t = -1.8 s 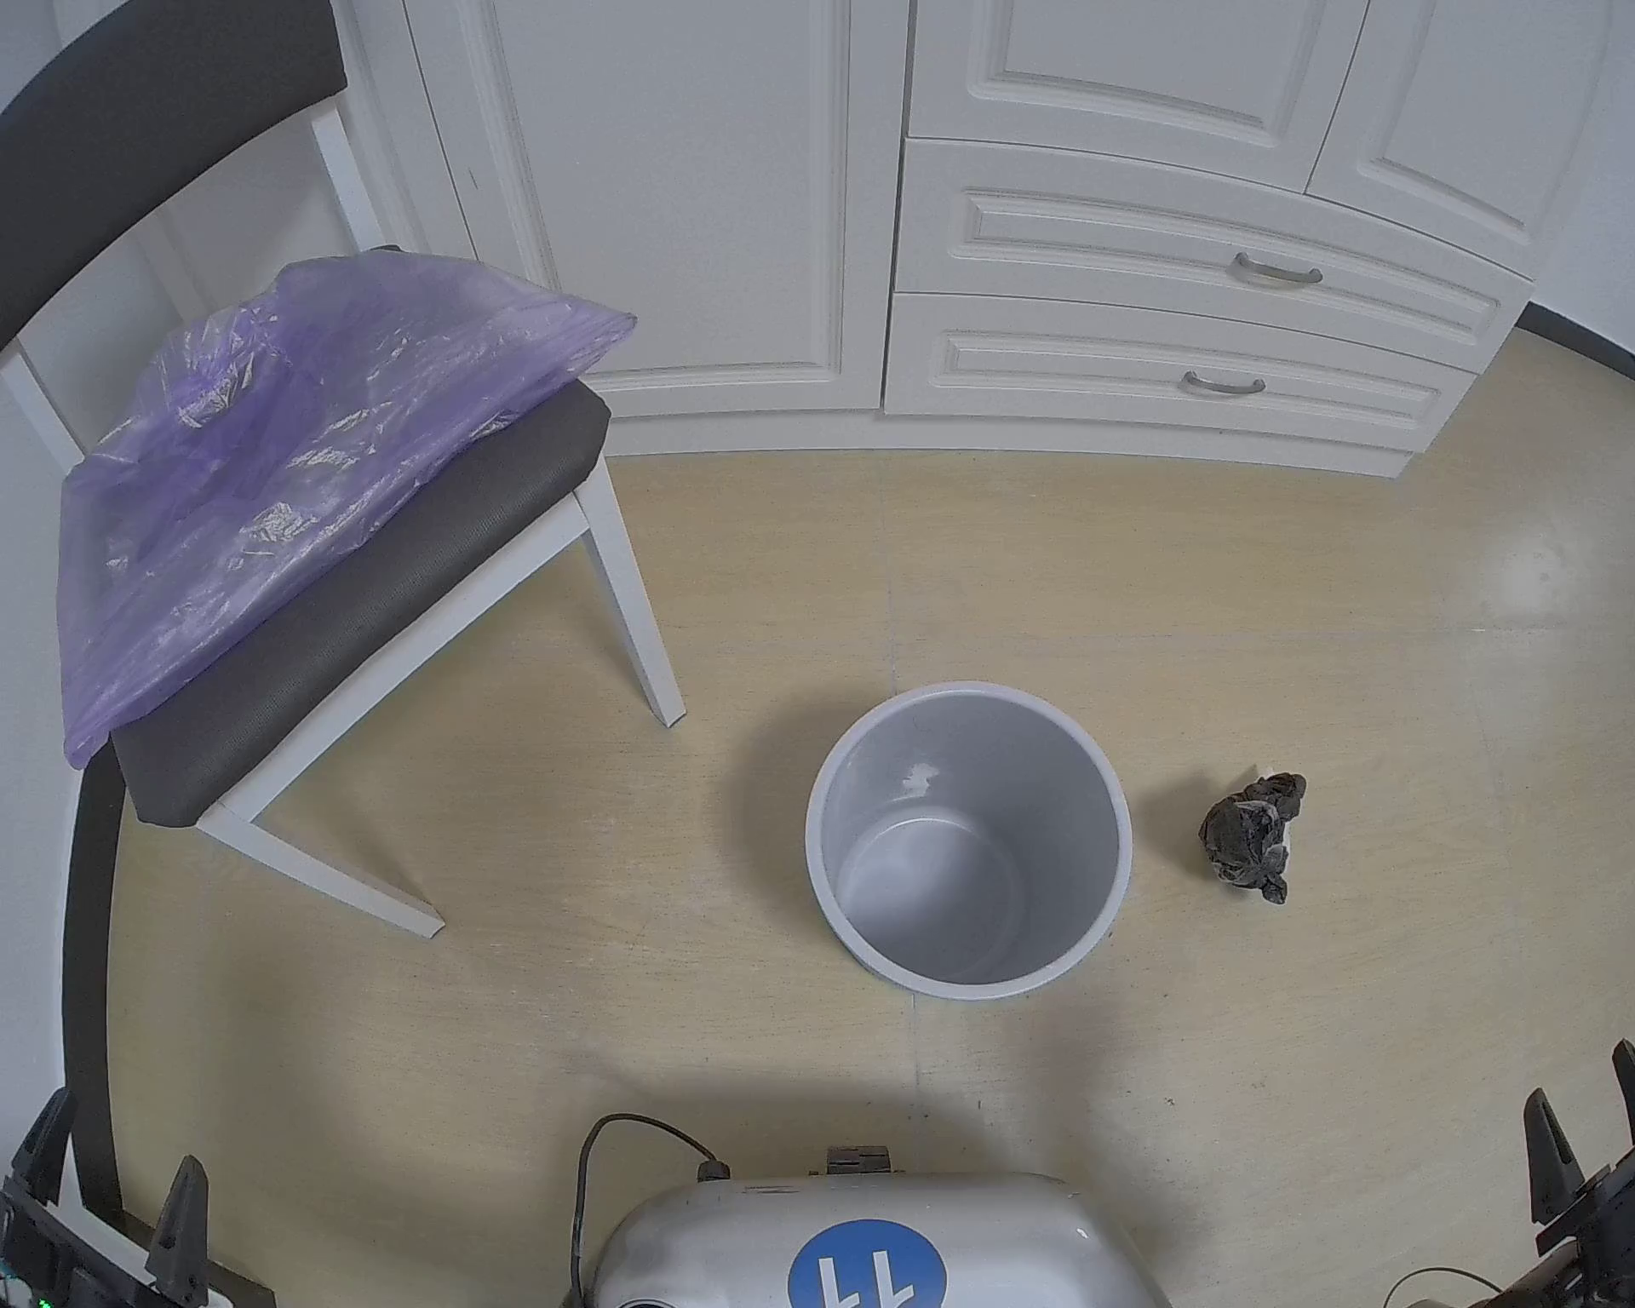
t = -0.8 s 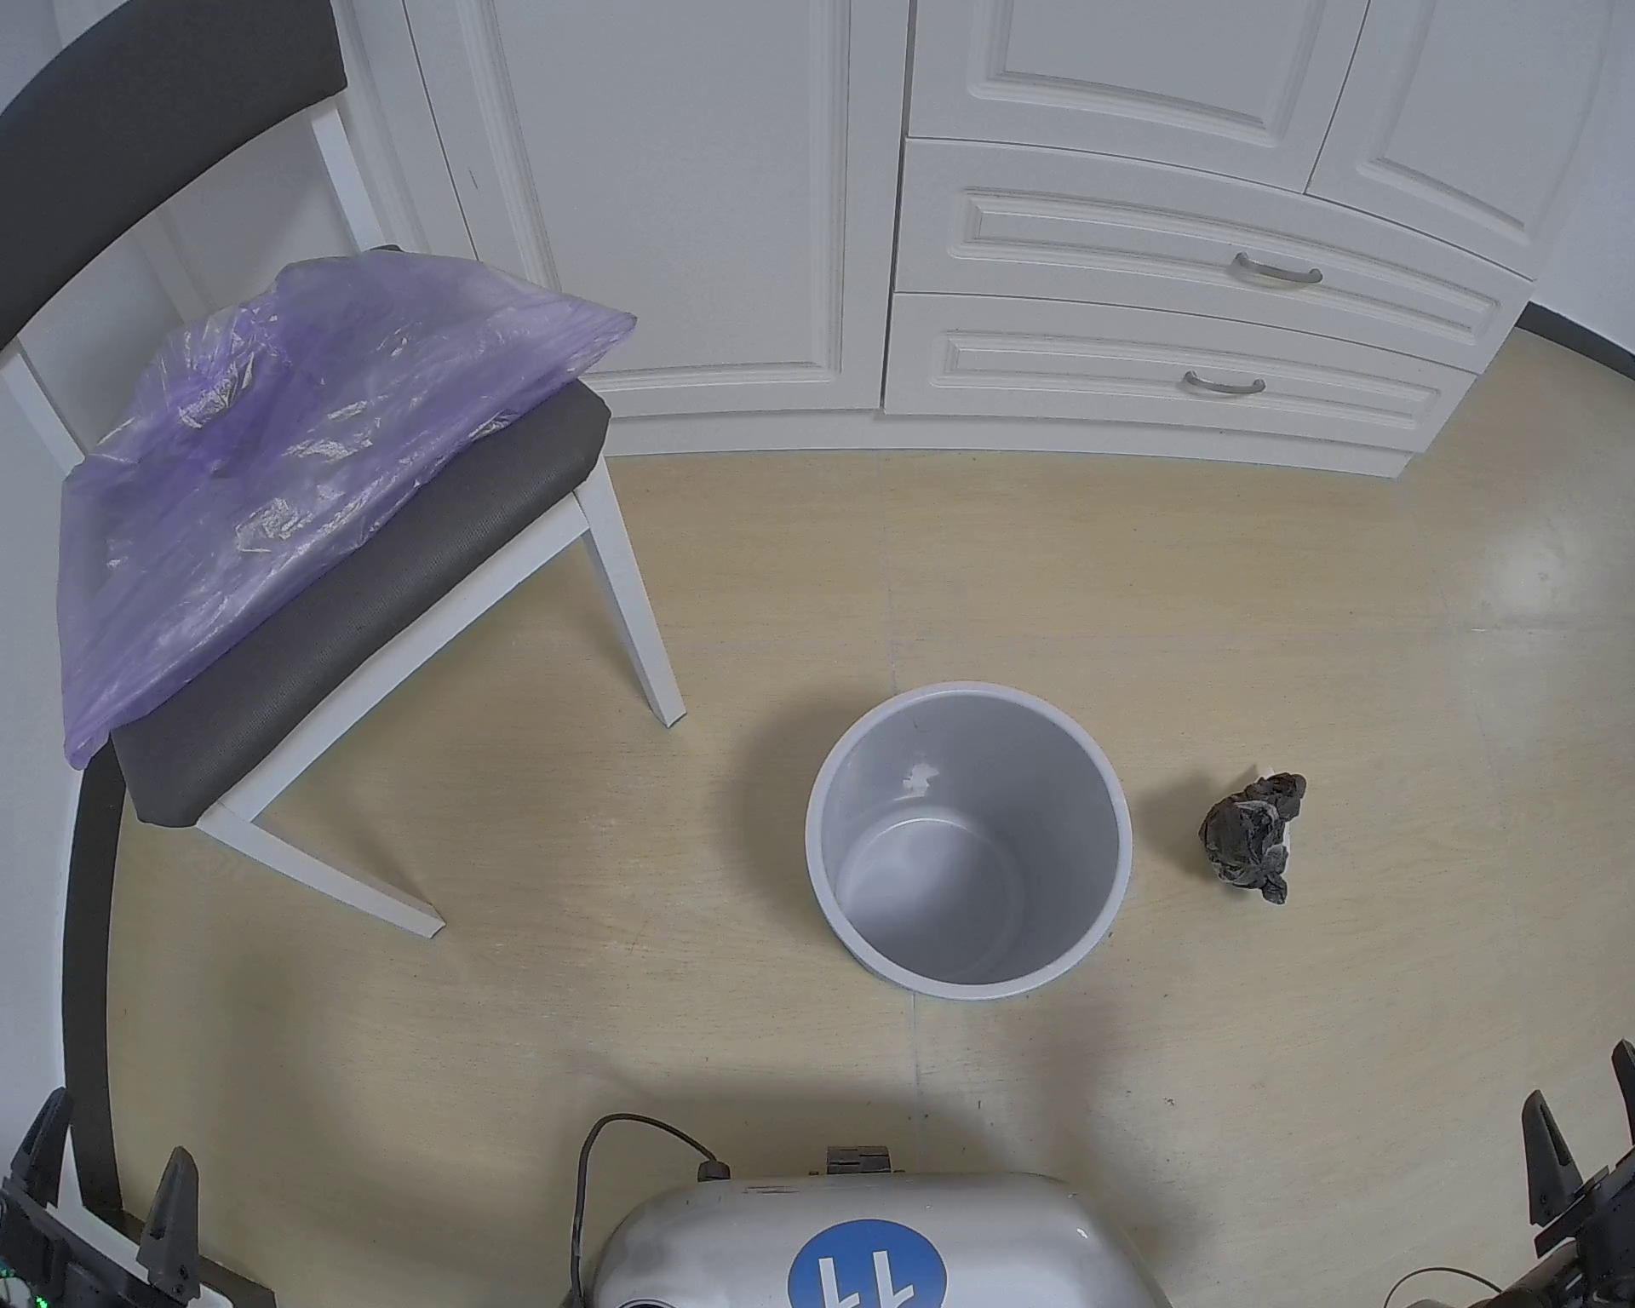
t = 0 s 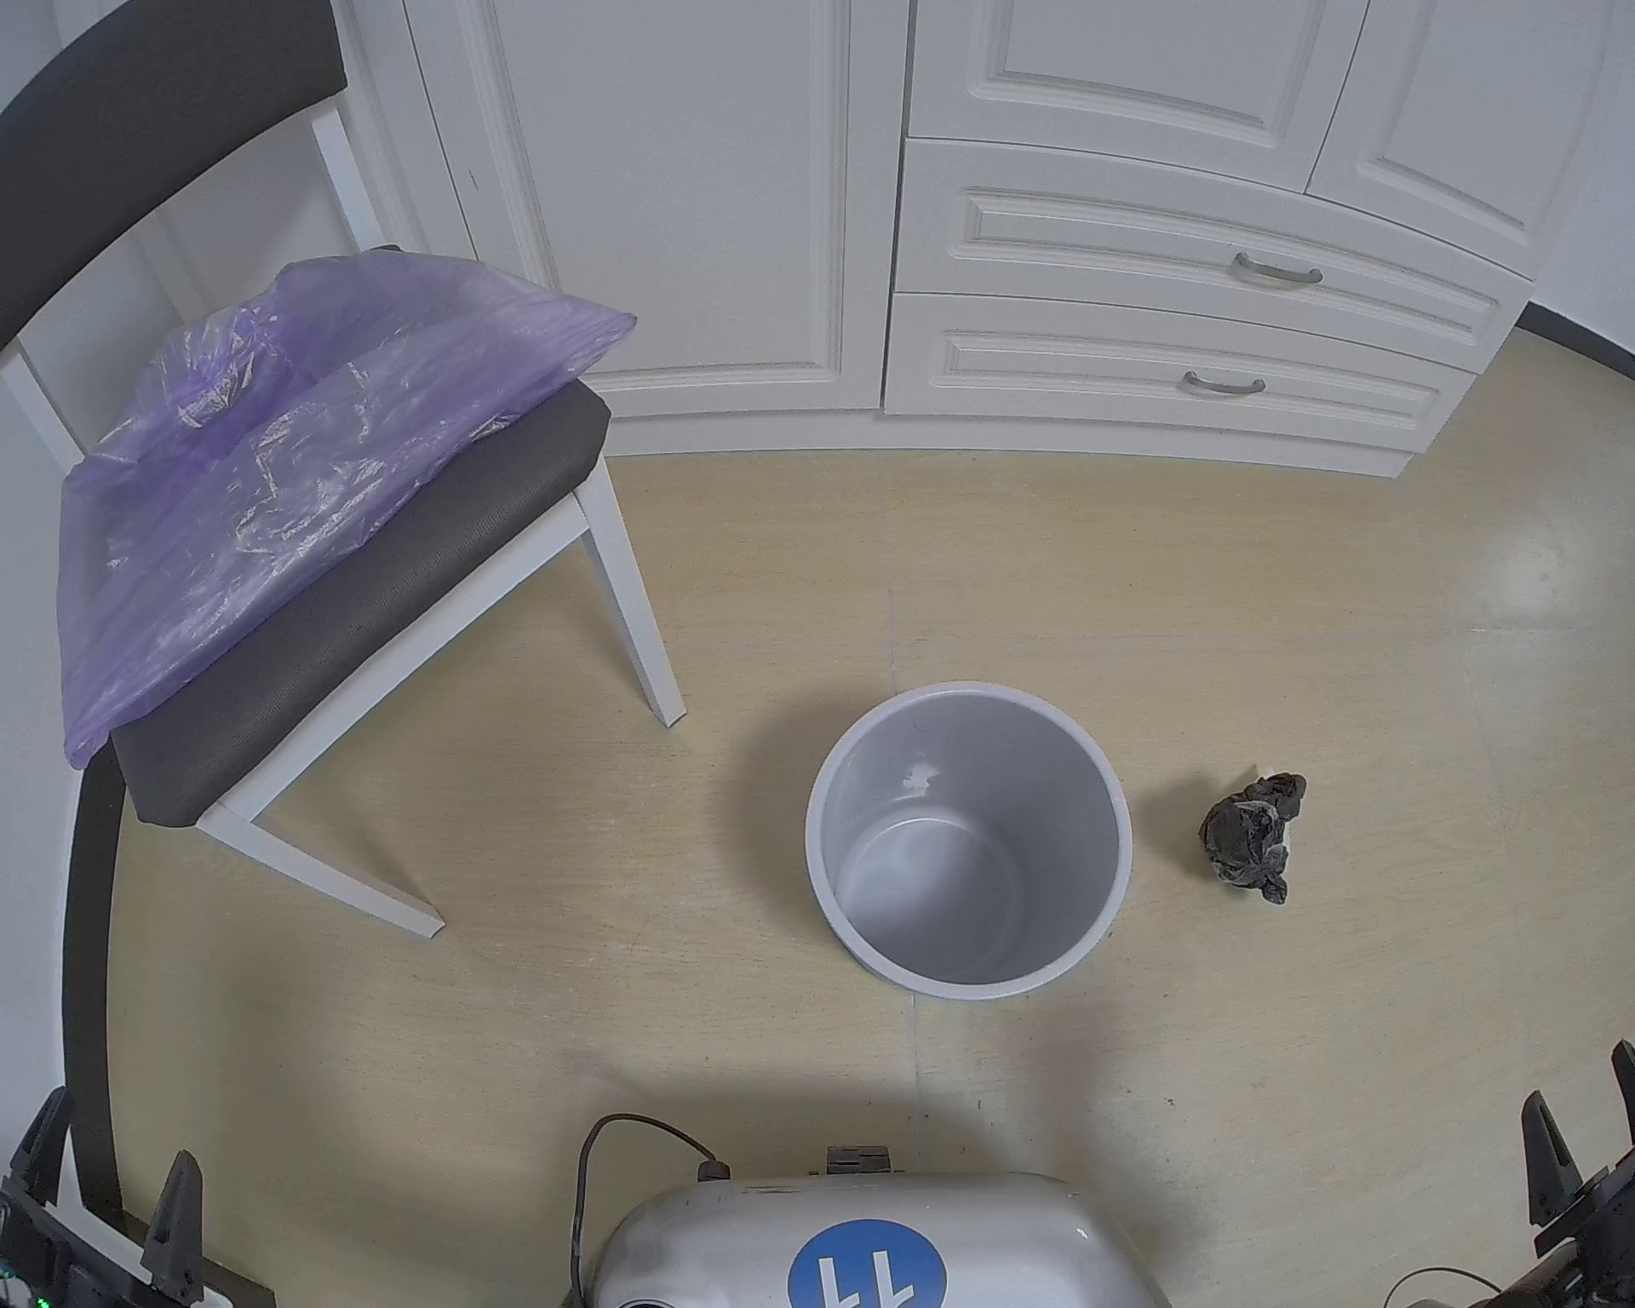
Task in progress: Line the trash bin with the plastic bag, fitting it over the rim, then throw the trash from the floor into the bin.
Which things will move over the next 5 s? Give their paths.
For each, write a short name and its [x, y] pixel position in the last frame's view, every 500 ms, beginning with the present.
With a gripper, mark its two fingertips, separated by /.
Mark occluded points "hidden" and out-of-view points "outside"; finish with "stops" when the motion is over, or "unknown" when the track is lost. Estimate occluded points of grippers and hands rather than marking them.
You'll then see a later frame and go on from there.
robot's left gripper: [73, 1100]/[191, 1160] [73, 1100]/[191, 1160] [78, 1098]/[202, 1169] [69, 1098]/[187, 1156] [20, 1052]/[124, 1119] outside/[43, 1005] [90, 826]/[216, 949] [128, 771]/[260, 870] [124, 747]/[252, 827] [97, 614]/[221, 668] [4, 642]/[122, 695]
robot's right gripper: [1534, 1099]/[1618, 1051] [1534, 1099]/[1618, 1051] [1520, 1114]/[1613, 1051] [1527, 1106]/[1619, 1044] [1620, 1015]/outside [1620, 901]/outside [1583, 712]/outside [1493, 694]/[1562, 687] [1455, 756]/[1542, 727] [1442, 749]/[1522, 735] [1454, 725]/[1530, 713]

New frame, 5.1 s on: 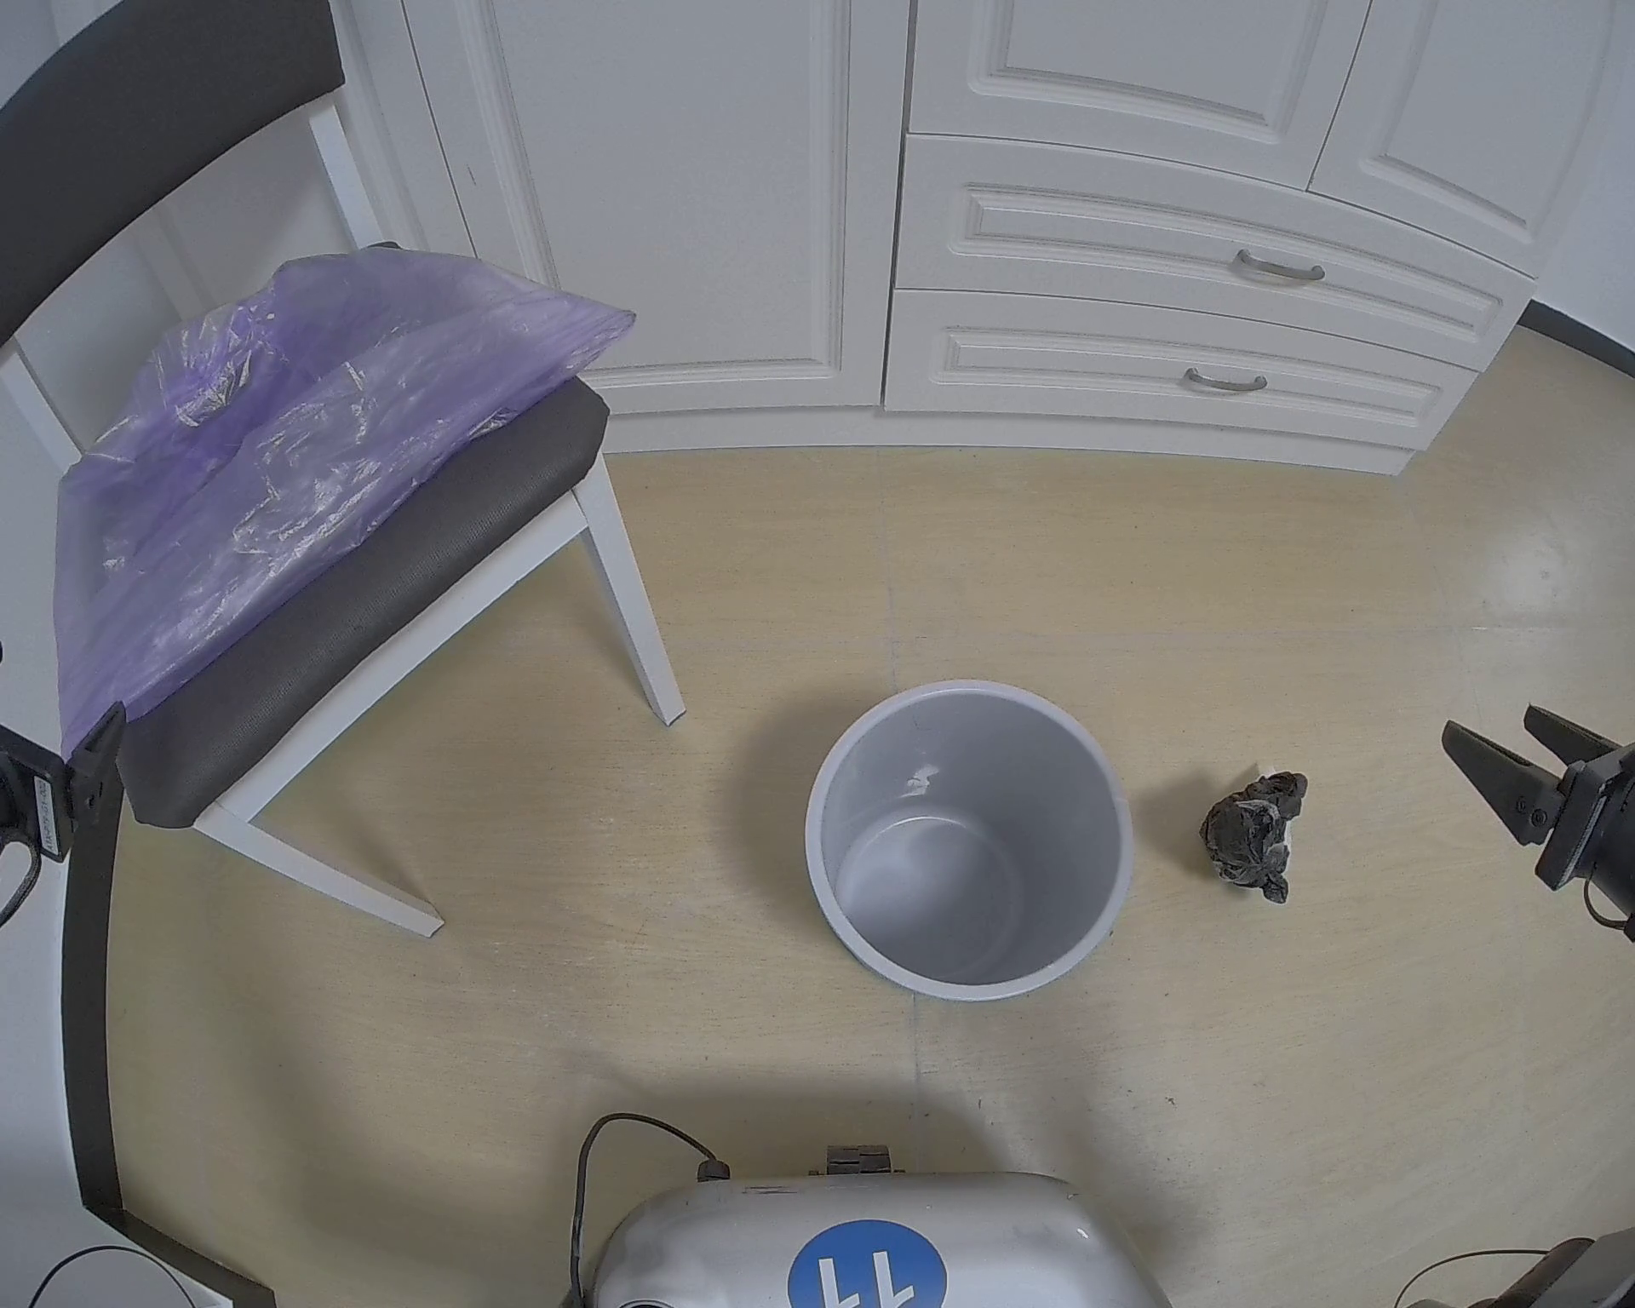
robot's left gripper: [0, 661]/[118, 717] [28, 637]/[137, 721] [46, 623]/[150, 707] [7, 548]/[113, 619] [36, 574]/[144, 648] [38, 535]/[147, 593] [39, 553]/[148, 598] [46, 565]/[152, 618] [24, 532]/[130, 579] [79, 551]/[107, 562] [96, 571]/[103, 573]

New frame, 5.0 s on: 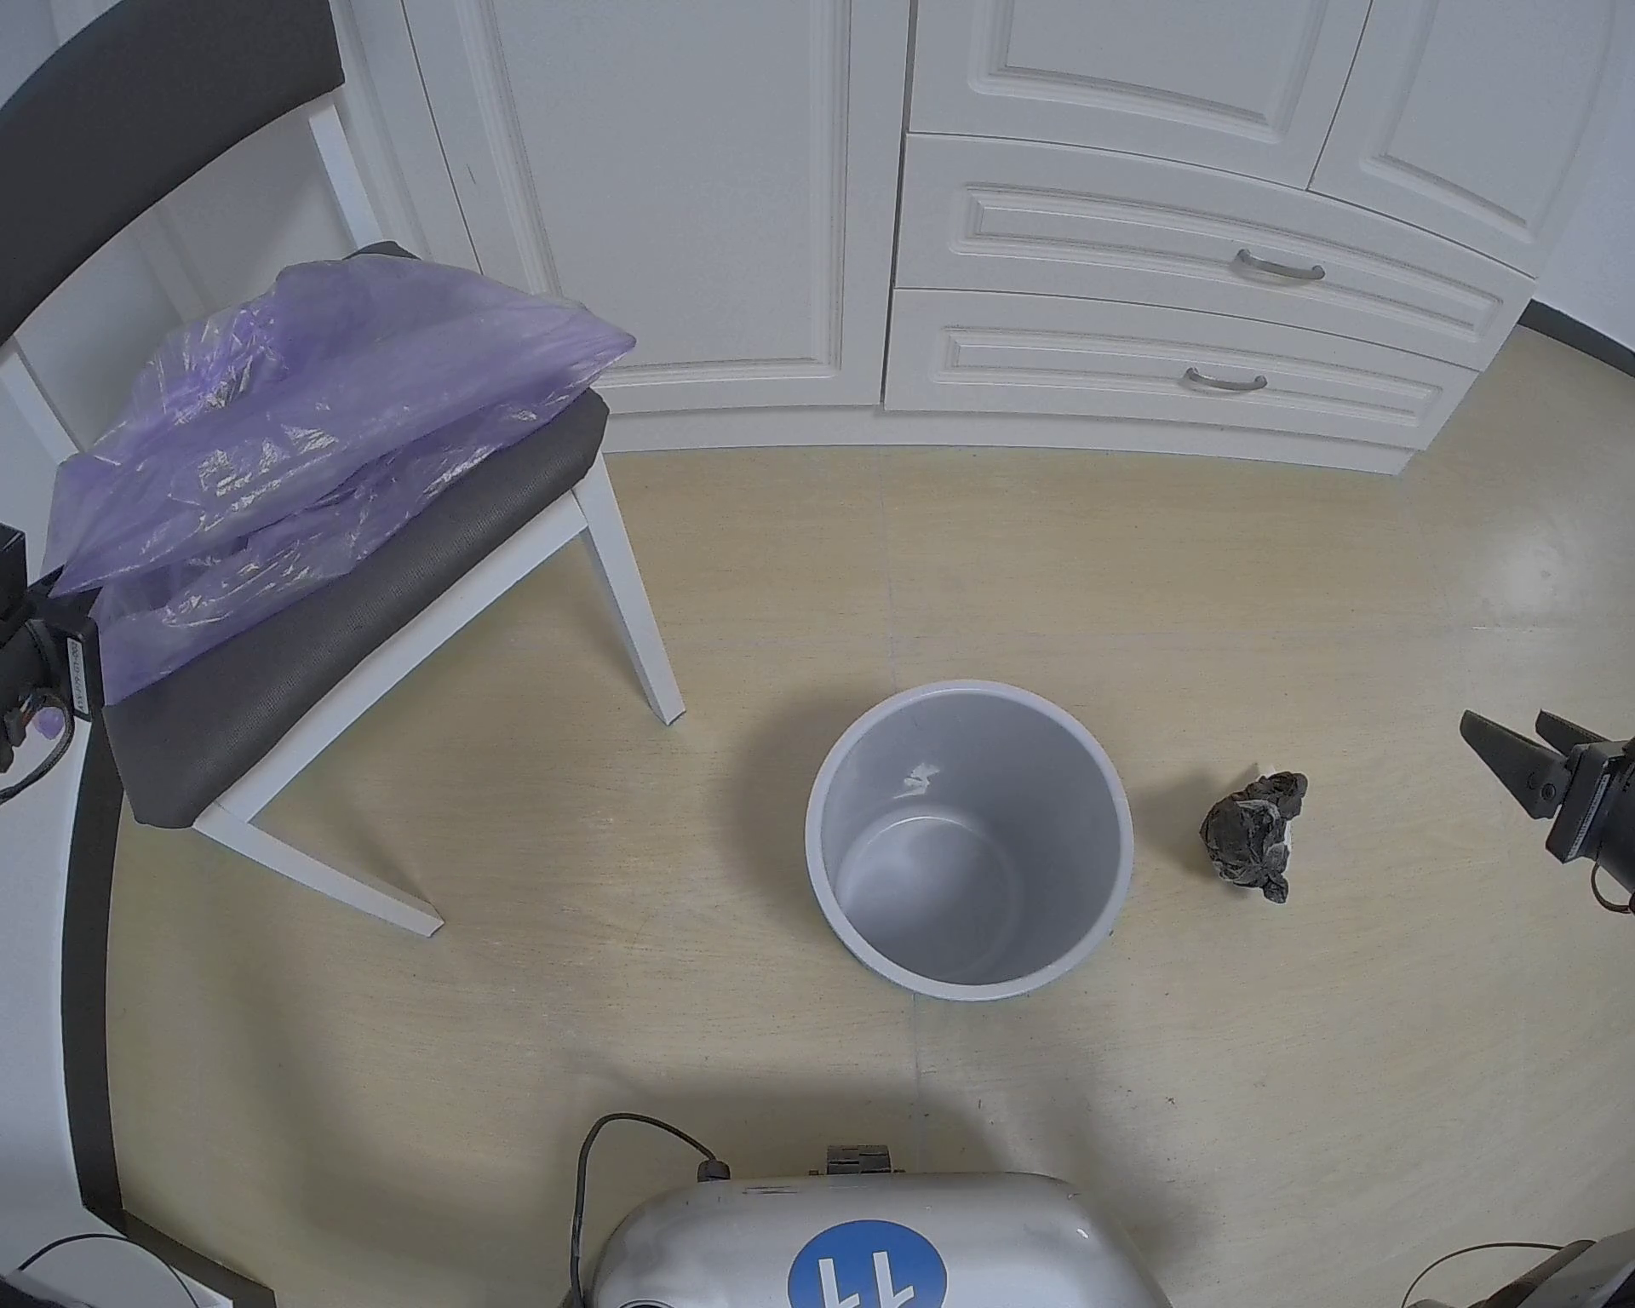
purple plastic bag: [304, 452] [345, 470] [396, 475] [450, 460] [529, 490] [671, 510] [794, 538] [883, 628] [920, 748] [938, 836] [947, 871]
robot's left gripper: [96, 571]/[103, 573] [174, 583]/[181, 585] [254, 552]/[262, 554] [350, 499]/[359, 501] [495, 406]/[506, 406] [617, 401]/[630, 402] [693, 429]/[709, 431] [817, 529]/[836, 536] [893, 709]/[913, 726] [901, 880]/[918, 904] [931, 1047]/[946, 1076]
robot's right gripper: [1469, 723]/[1540, 723] [1484, 709]/[1560, 701] [1415, 719]/[1516, 666] [1348, 732]/[1461, 686] [1319, 761]/[1434, 706] [1291, 767]/[1408, 716] [1237, 714]/[1348, 711] [1217, 553]/[1307, 634] [1200, 533]/[1285, 626] [1192, 542]/[1275, 632] [1181, 572]/[1269, 655]

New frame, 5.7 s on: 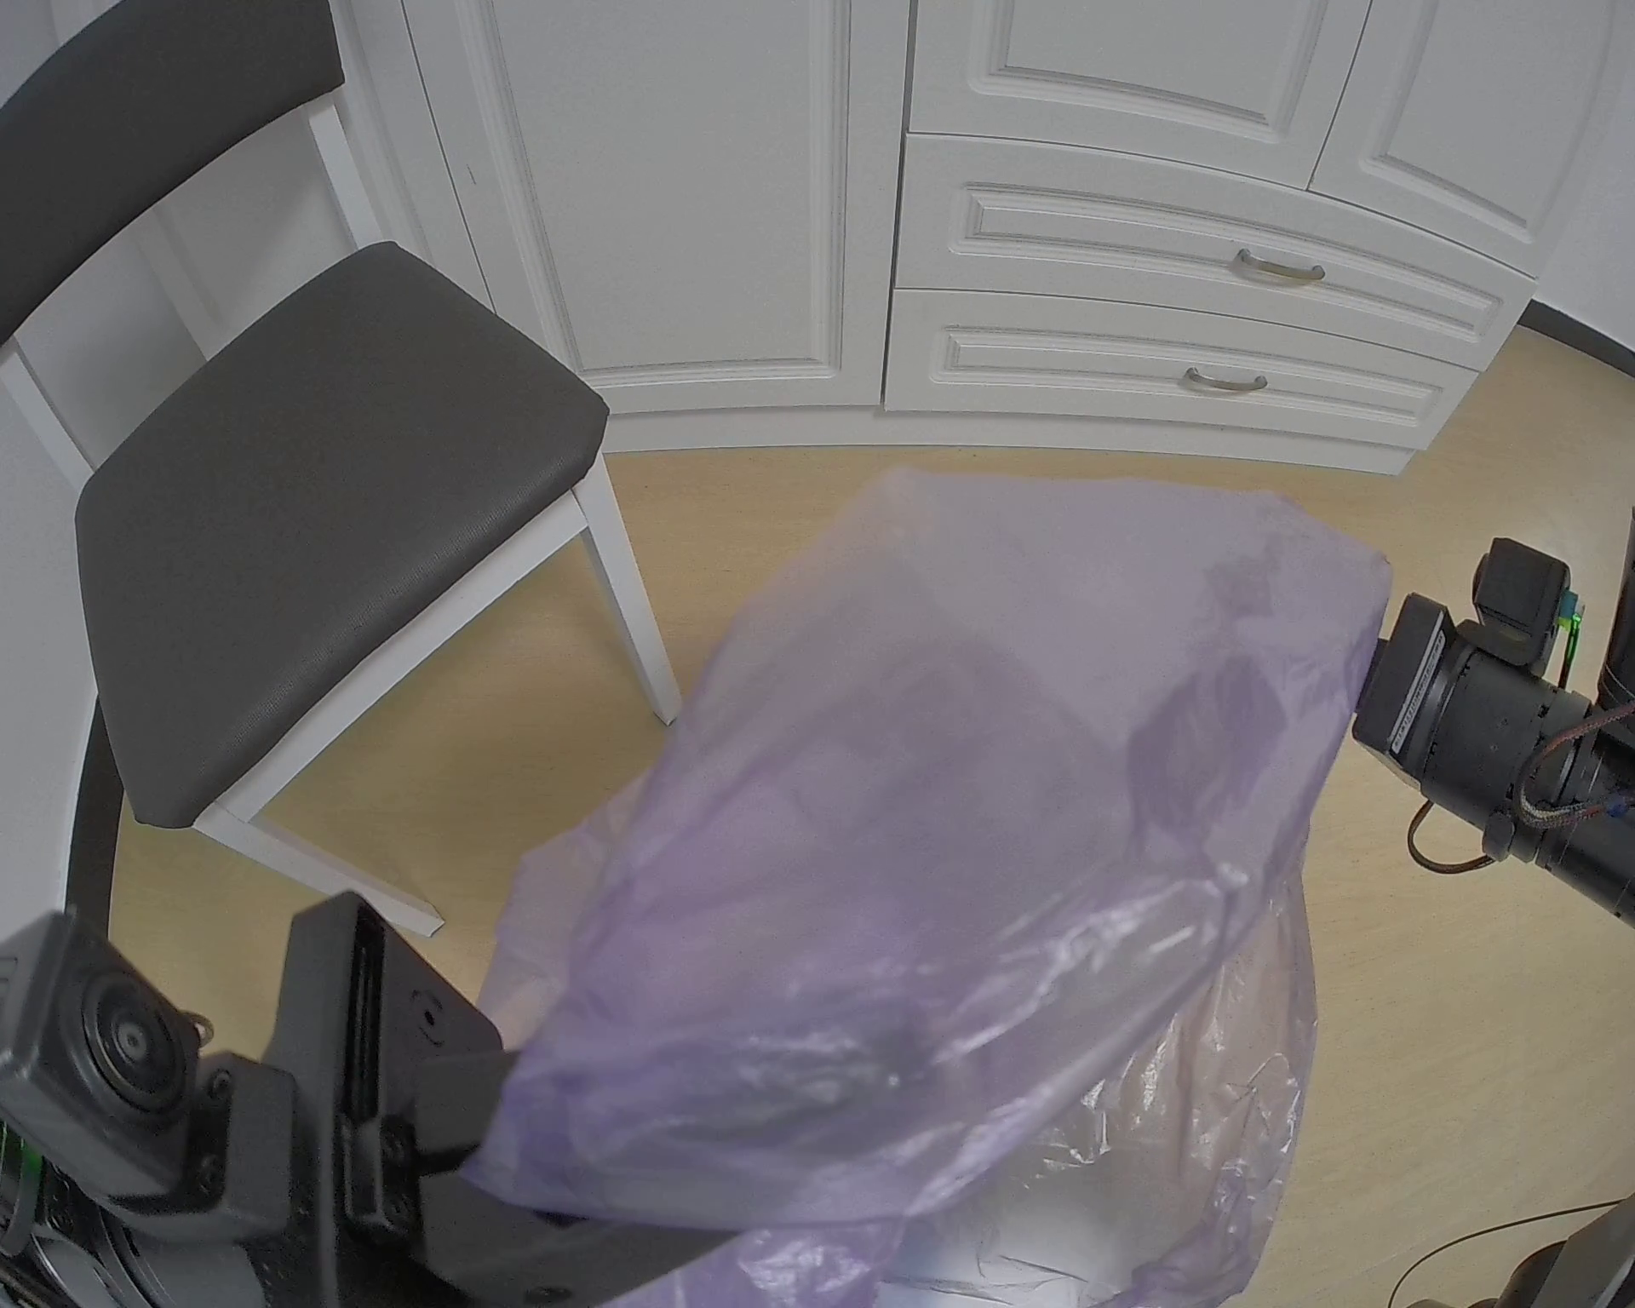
purple plastic bag: [958, 920] [973, 847] [988, 773] [1006, 735] [1030, 706] [1035, 702] [1027, 696] [1014, 723] [993, 767] [978, 802] [991, 834]
robot's left gripper: [911, 1053]/[926, 1083] [776, 864]/[788, 882] [756, 720]/[766, 728] [717, 632]/[729, 635] [697, 622]/[709, 625] [655, 613]/[666, 615] [656, 594]/[667, 595] [648, 638]/[658, 641] [593, 633]/[603, 636] [583, 643]/[591, 647] [613, 702]/[620, 708]
robot's right gripper: [1255, 627]/[1262, 633] [1290, 622]/[1294, 625] [1349, 596]/[1353, 599] [1387, 612]/[1391, 614] [1427, 597]/[1431, 600] [1458, 639]/[1462, 640] [1435, 680]/[1439, 680] [1424, 708]/[1429, 708] [1435, 777]/[1440, 774] [1454, 867]/[1459, 861] [1469, 865]/[1475, 859]

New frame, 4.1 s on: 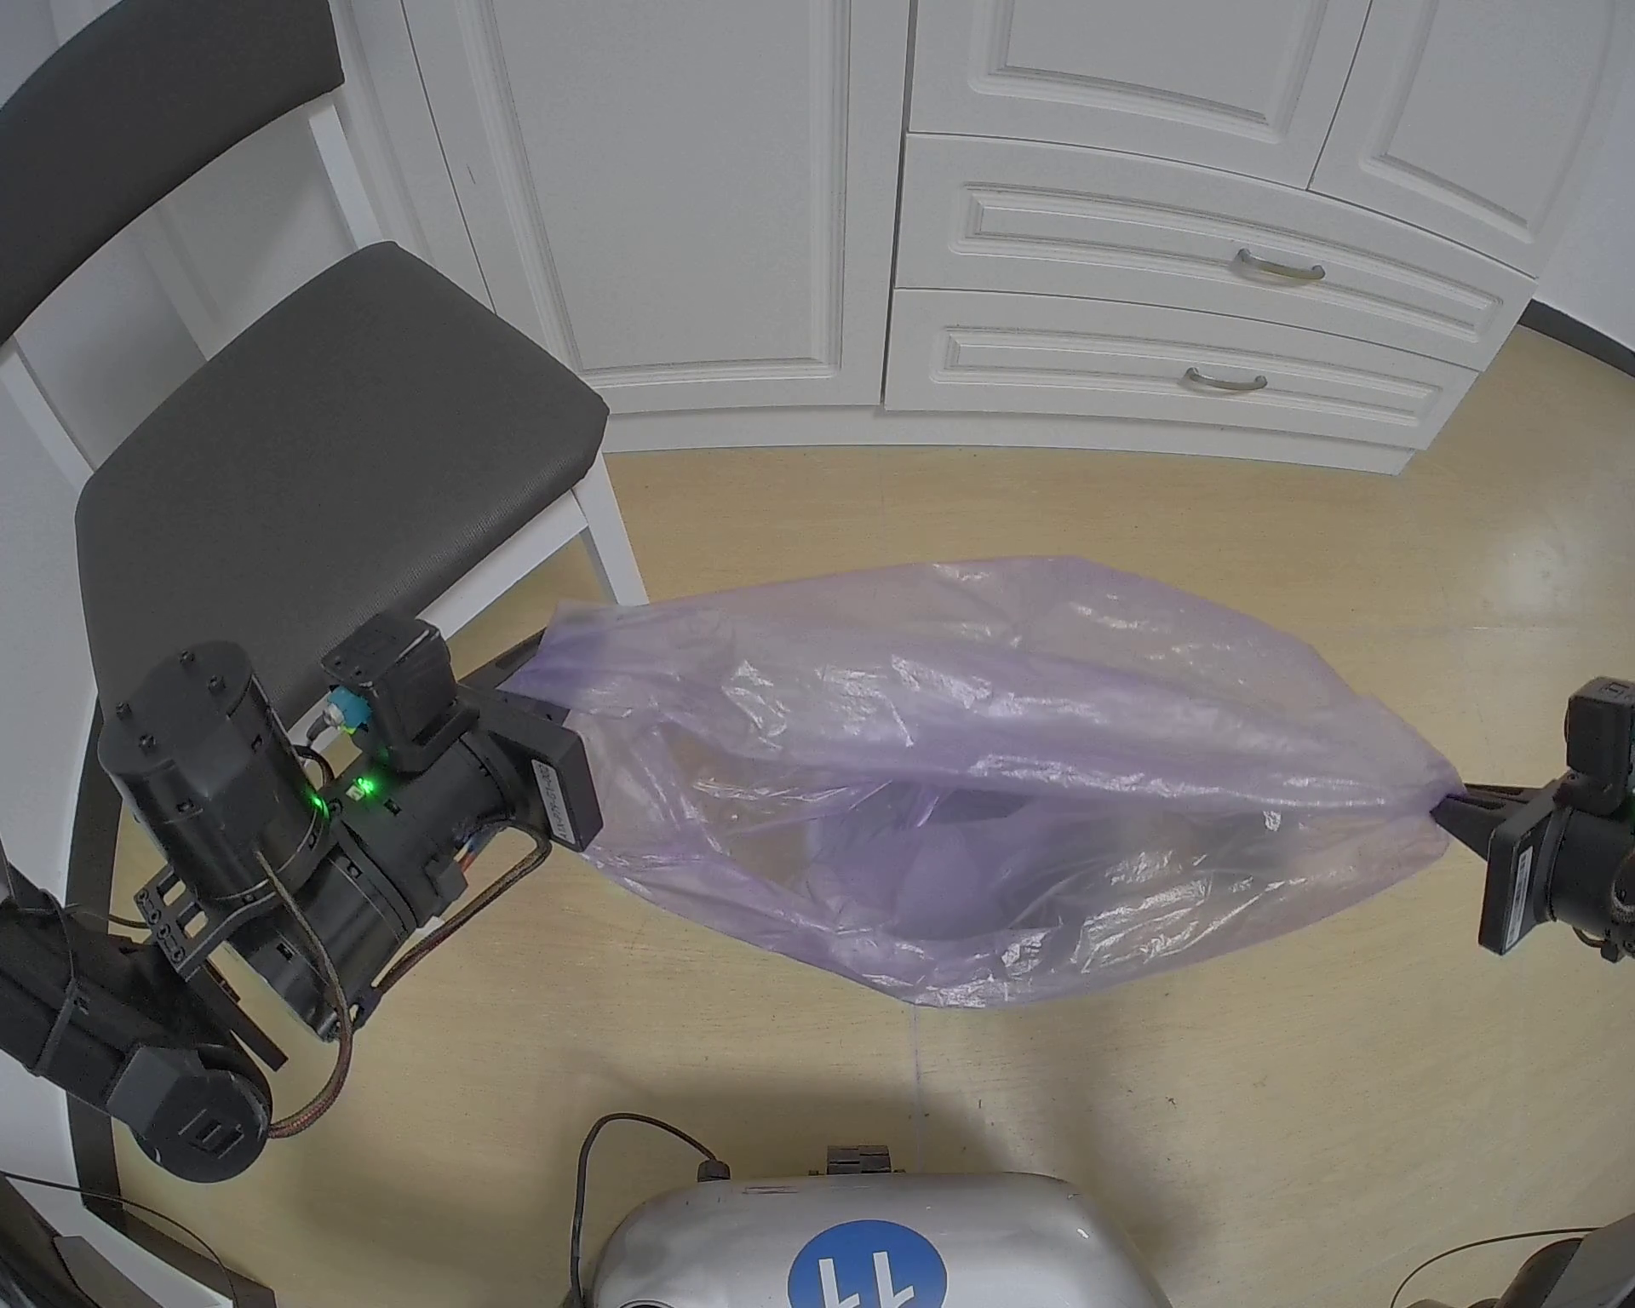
purple plastic bag: [989, 777] [976, 809] [1013, 840] [1088, 850] [1106, 828] [1040, 864] [1004, 869] [984, 881] [976, 887] [970, 884] [962, 870]
robot's left gripper: [592, 635]/[601, 638] [585, 662]/[593, 667] [651, 719]/[659, 725] [844, 739]/[853, 745] [872, 724]/[883, 728] [843, 733]/[854, 737] [805, 749]/[815, 755] [789, 752]/[799, 757] [767, 755]/[777, 760] [766, 759]/[776, 765] [723, 750]/[732, 754]
robot's right gripper: [1435, 802]/[1441, 799] [1456, 876]/[1461, 870] [1469, 862]/[1473, 857] [1422, 801]/[1427, 796] [1262, 821]/[1267, 818] [1217, 827]/[1223, 824] [1195, 847]/[1200, 845] [1168, 869]/[1174, 867] [1156, 903]/[1162, 901] [1176, 883]/[1181, 881] [1204, 847]/[1209, 847]

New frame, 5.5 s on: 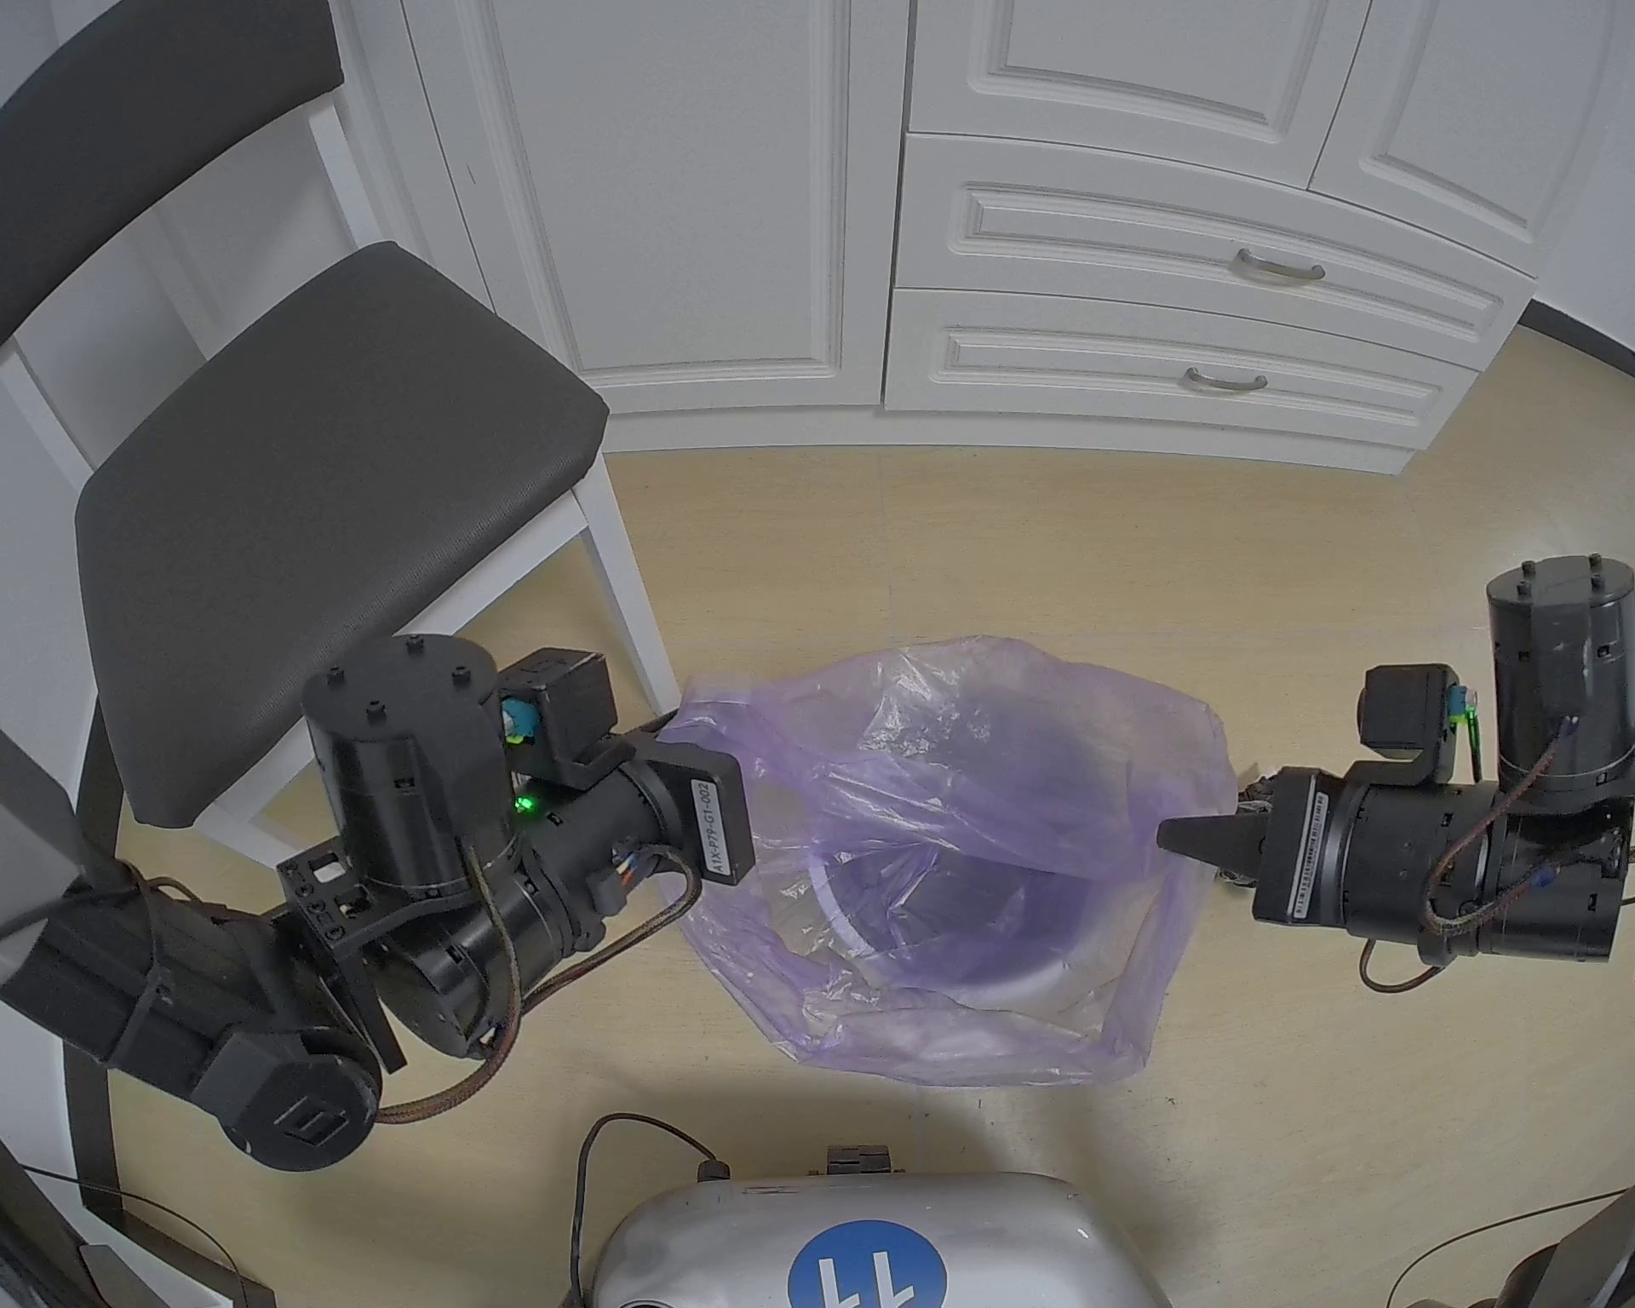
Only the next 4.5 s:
purple plastic bag: [953, 861] [973, 884] [982, 876] [991, 869] [1008, 859] [1026, 849] [1036, 842] [1032, 841] [1024, 836] [1019, 830]
robot's left gripper: [727, 717]/[736, 719] [810, 752]/[819, 752] [875, 745]/[884, 745] [929, 735]/[938, 735] [970, 705]/[979, 705] [1001, 668]/[1009, 668] [1014, 648]/[1023, 648] [1033, 650]/[1042, 650] [1010, 636]/[1019, 635] [996, 620]/[1005, 620]
robot's right gripper: [1165, 838]/[1171, 839] [1192, 844]/[1198, 844] [1246, 861]/[1252, 860] [1283, 858]/[1288, 857] [1304, 871]/[1309, 869] [1318, 872]/[1328, 867] [1239, 882]/[1348, 853] [1169, 863]/[1274, 874] [1193, 904]/[1292, 904] [1173, 904]/[1235, 917]

